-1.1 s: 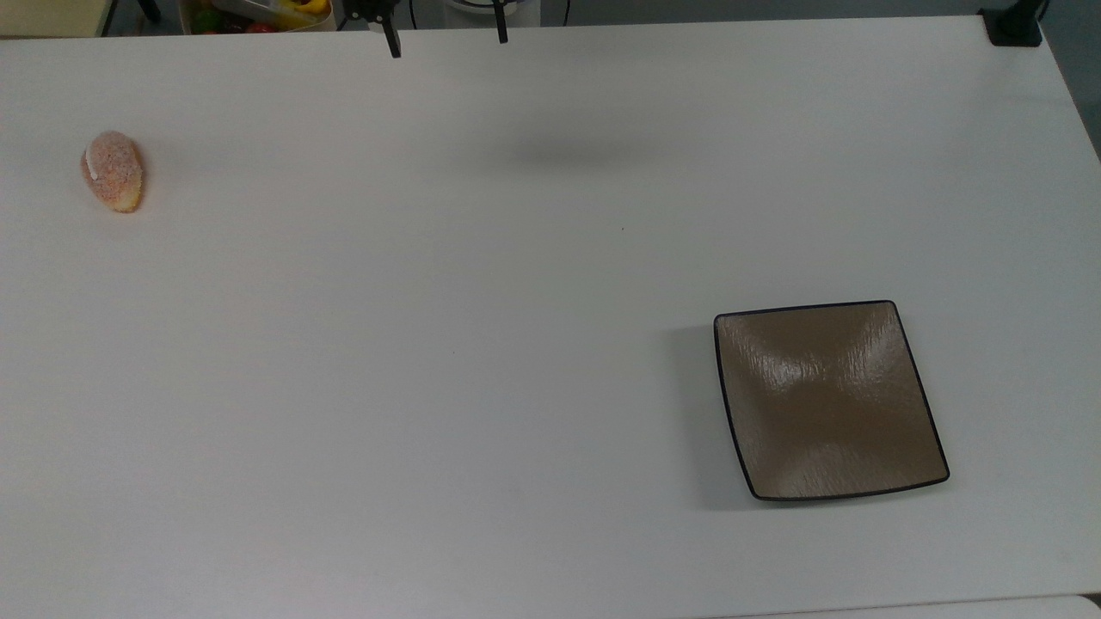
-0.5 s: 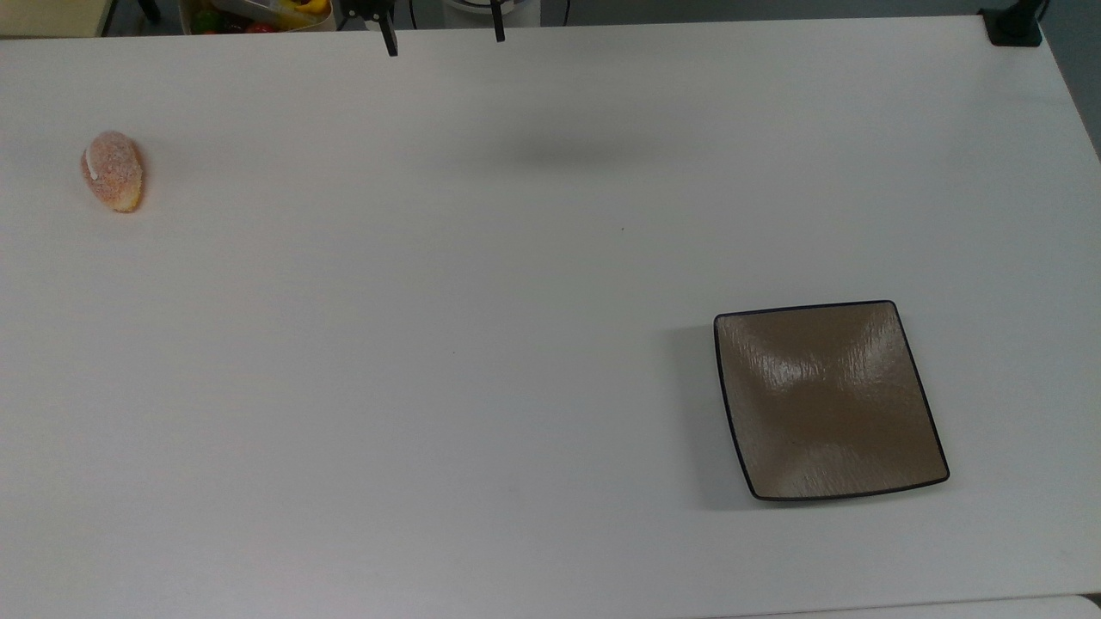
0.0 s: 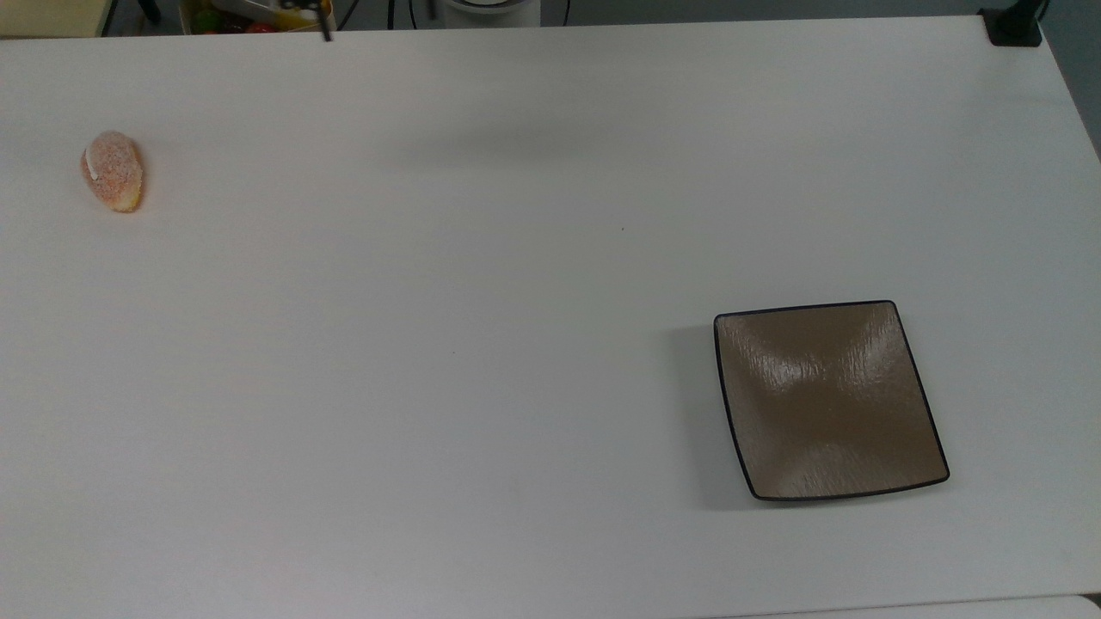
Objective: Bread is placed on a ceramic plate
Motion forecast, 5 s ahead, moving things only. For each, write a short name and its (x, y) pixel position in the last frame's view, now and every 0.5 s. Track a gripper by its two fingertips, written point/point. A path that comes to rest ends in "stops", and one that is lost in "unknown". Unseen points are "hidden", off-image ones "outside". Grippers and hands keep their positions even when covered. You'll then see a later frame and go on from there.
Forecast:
oval bread roll: (114, 172) (114, 172) (114, 172) (114, 172) (114, 172) (115, 173) (105, 150) (134, 90) (265, 36) (474, 73) (667, 168)
gripper: (330, 41)/(424, 21) (137, 52)/(231, 32) (70, 139)/(155, 117) (93, 188)/(167, 166) (87, 193)/(160, 172) (92, 189)/(147, 173) (97, 166)/(120, 160) (125, 115)/(152, 108) (259, 51)/(289, 42) (460, 79)/(495, 72) (659, 191)/(694, 181)

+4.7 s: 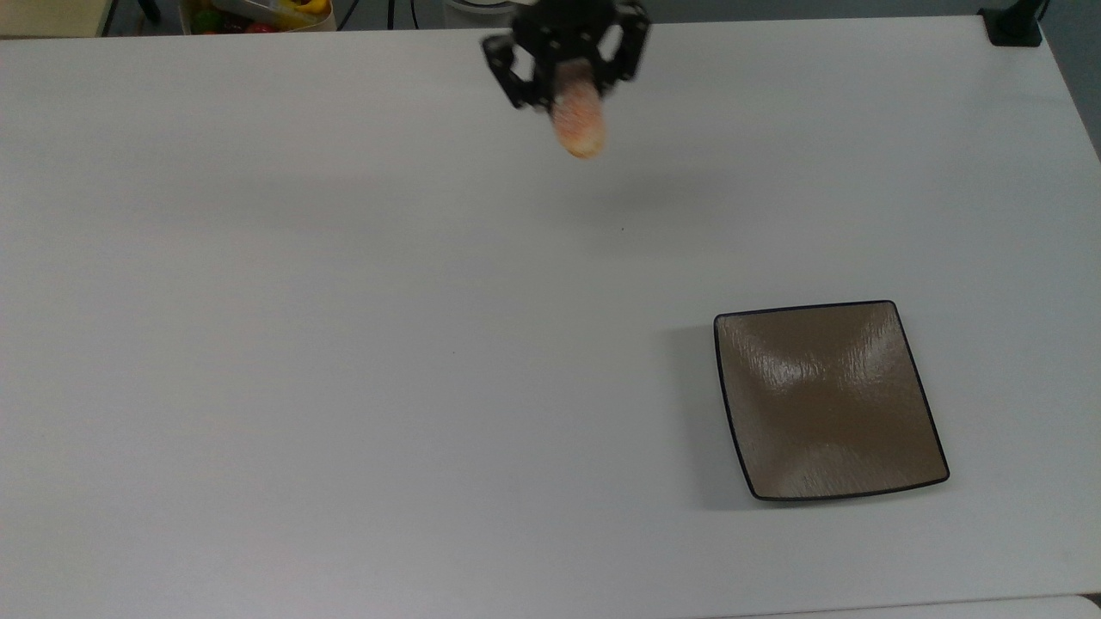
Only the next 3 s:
oval bread roll: (576, 108) (747, 221) (817, 322) (824, 370) (811, 400) (807, 409) (807, 409)
gripper: (561, 133)/(596, 124) (722, 244)/(759, 234) (794, 350)/(828, 341) (800, 395)/(842, 383) (780, 390)/(858, 368) (698, 231)/(797, 226) outside

